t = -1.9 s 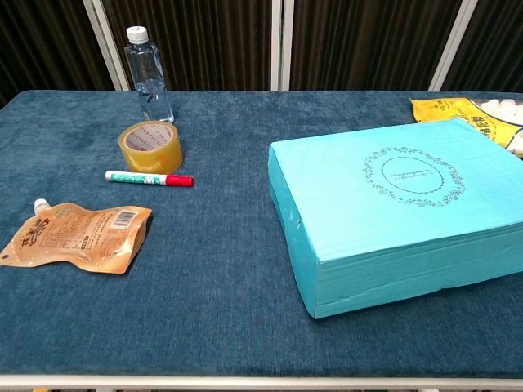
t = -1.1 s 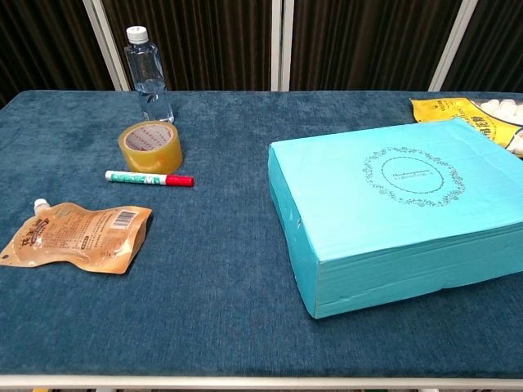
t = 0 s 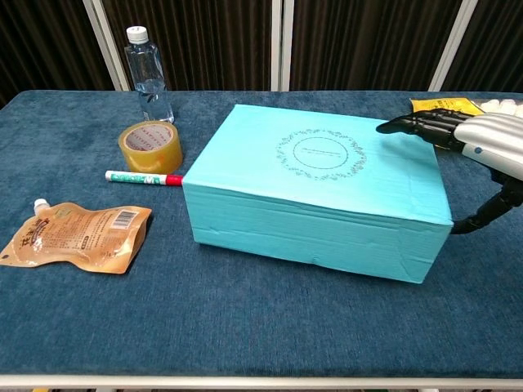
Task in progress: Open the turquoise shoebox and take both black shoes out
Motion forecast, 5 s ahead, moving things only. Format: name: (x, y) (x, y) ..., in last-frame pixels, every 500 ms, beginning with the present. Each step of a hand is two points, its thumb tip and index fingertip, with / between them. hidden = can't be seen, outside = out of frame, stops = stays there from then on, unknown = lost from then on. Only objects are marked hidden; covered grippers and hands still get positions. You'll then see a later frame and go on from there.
turquoise shoebox: (321, 189) (319, 188) (319, 188) (311, 187) (301, 179) (320, 146) (331, 130) (330, 128) (317, 132) (313, 156) (315, 170)
right robot hand: (448, 229)/(377, 129) (469, 212)/(405, 120) (438, 194)/(378, 115) (429, 193)/(366, 131) (419, 169)/(385, 130) (436, 118)/(437, 80) (438, 89)/(445, 76) (419, 78)/(418, 89) (397, 78)/(405, 89) (435, 108)/(423, 85) (455, 113)/(418, 50)

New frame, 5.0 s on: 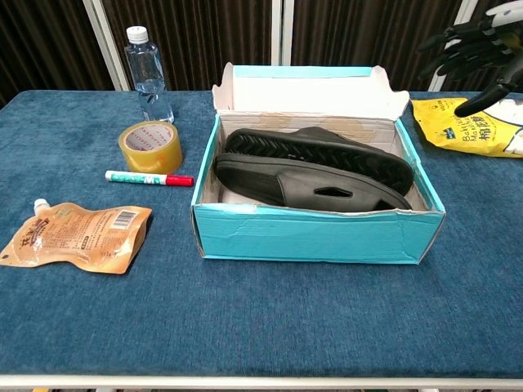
turquoise shoebox: (315, 170) (315, 170) (315, 170) (315, 170) (315, 167) (315, 167) (315, 167) (315, 167) (315, 167) (308, 167) (304, 168)
black slide shoe: (320, 160) (320, 160) (320, 160) (321, 161) (317, 149) (337, 120) (378, 76) (462, 48) (495, 83) (485, 118) (482, 132)
right robot hand: (455, 113)/(418, 50) (393, 163)/(352, 103) (359, 171)/(326, 120) (364, 173)/(337, 135) (366, 151)/(333, 121) (372, 107)/(347, 81) (376, 80)/(355, 57) outside (515, 84)/(490, 61) (492, 105)/(471, 83) (495, 127)/(466, 102)

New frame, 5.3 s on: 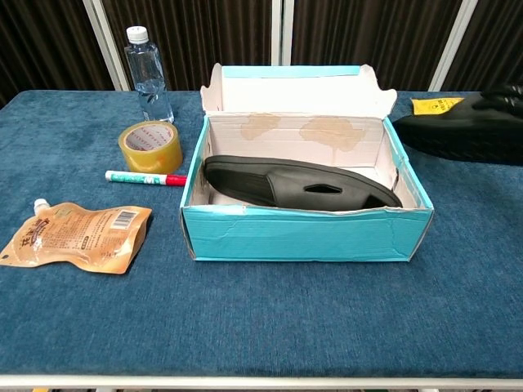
turquoise shoebox: (303, 169) (303, 169) (303, 169) (303, 169) (303, 169) (290, 158) (280, 156) (275, 157) stops
black slide shoe: (482, 133) (482, 155) stops
black slide shoe: (301, 186) (301, 186) (301, 186) (301, 186) (300, 188) (289, 172) (281, 142) (292, 96) (372, 54) (458, 77) (460, 145)
right robot hand: (513, 135)/(473, 106) (521, 158)/(469, 104) (421, 172)/(359, 93) (340, 194)/(280, 123) (345, 208)/(285, 145) (344, 190)/(297, 148) (333, 146)/(287, 120) (340, 94)/(296, 68) (362, 59)/(322, 23) outside (521, 167)/(508, 125)

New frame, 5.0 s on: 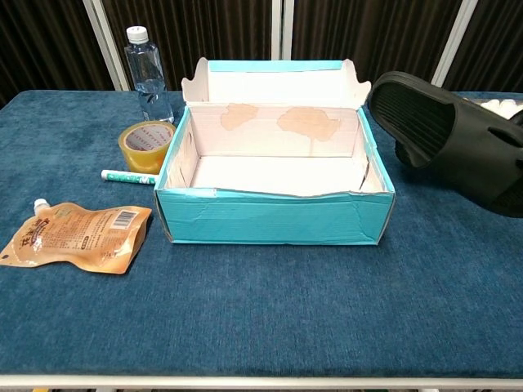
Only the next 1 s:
turquoise shoebox: (275, 157) (261, 156) (266, 155)
black slide shoe: (460, 145) (431, 154) (415, 161)
right robot hand: (521, 167)/(508, 125) (476, 177)/(468, 138) (504, 175)/(480, 89)

